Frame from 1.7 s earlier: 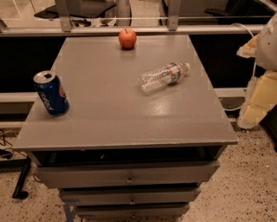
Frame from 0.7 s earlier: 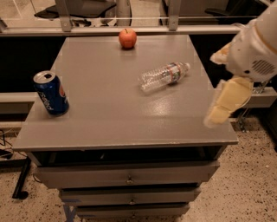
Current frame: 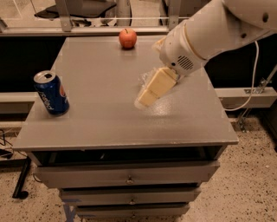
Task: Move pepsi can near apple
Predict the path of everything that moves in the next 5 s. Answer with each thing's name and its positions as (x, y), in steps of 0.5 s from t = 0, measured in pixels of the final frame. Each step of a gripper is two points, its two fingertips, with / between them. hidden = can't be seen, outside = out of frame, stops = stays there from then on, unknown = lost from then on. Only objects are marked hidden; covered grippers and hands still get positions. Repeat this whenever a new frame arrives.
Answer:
blue pepsi can: (51, 93) (51, 93) (51, 93) (51, 93) (51, 93) (51, 93) (50, 94) (54, 92) (78, 67) (97, 44) (101, 41)
robot gripper with yellow fingers: (138, 105)/(153, 47) (135, 104)/(151, 46) (109, 105)/(127, 49) (71, 107)/(92, 55) (48, 108)/(69, 61) (31, 110)/(51, 67) (28, 105)/(43, 73) (35, 96)/(45, 74) (60, 68)/(71, 48) (80, 45)/(91, 25) (85, 42)/(95, 22)

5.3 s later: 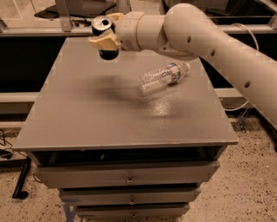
blue pepsi can: (106, 38) (119, 26) (132, 18) (138, 20) (141, 23) (143, 27) (144, 31) (143, 33) (141, 34) (145, 37) (146, 38)
robot gripper with yellow fingers: (90, 40)/(100, 20) (105, 29)/(114, 8) (118, 22)/(128, 2) (125, 22)/(134, 3) (128, 23)/(136, 6) (131, 26)/(139, 11) (132, 30)/(140, 15) (131, 32)/(139, 17) (129, 33)/(138, 19) (128, 38)/(143, 17) (134, 39)/(154, 13)

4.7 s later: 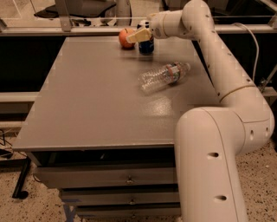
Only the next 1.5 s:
robot gripper with yellow fingers: (128, 39)/(145, 16) (137, 38)/(158, 12) (146, 38)/(171, 8) (152, 37)/(179, 5)

